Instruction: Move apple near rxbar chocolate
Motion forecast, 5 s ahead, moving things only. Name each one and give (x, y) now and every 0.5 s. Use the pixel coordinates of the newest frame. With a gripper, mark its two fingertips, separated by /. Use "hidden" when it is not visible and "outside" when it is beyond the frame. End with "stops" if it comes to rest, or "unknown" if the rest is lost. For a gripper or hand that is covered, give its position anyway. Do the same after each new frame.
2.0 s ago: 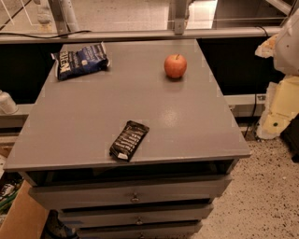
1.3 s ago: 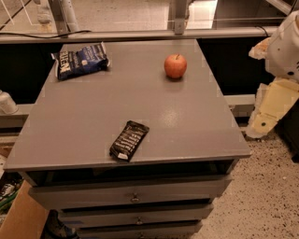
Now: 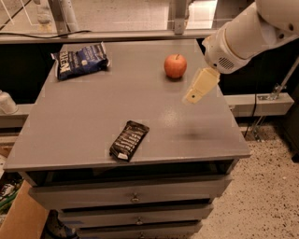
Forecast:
red apple: (175, 66) (175, 66) (175, 66) (175, 66) (175, 66) (175, 66) (175, 66) (175, 66) (177, 64) (176, 66) (171, 73)
robot gripper: (186, 101)/(203, 43) (182, 98)/(201, 43) (178, 96)/(198, 43) (175, 91)/(197, 43) (174, 82)/(199, 43) (167, 79)/(193, 46) (164, 79)/(189, 51) (164, 77)/(181, 57) (167, 74)/(176, 58) (167, 76)/(175, 59) (162, 86)/(170, 65)

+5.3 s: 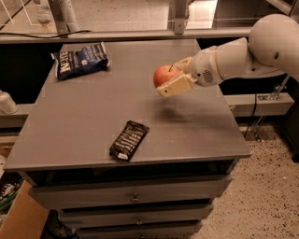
red apple: (167, 78) (165, 85) (163, 91) (162, 98) (161, 110) (158, 119) (156, 122) (156, 125) stops
robot gripper: (159, 92)/(167, 69) (158, 99)/(165, 75) (156, 106)/(163, 80) (155, 114)/(162, 87) (154, 125)/(160, 98) (151, 135)/(157, 108) (150, 139)/(156, 111) (150, 143)/(156, 112) (154, 151)/(157, 108) (165, 154)/(164, 98) (184, 139)/(183, 80)

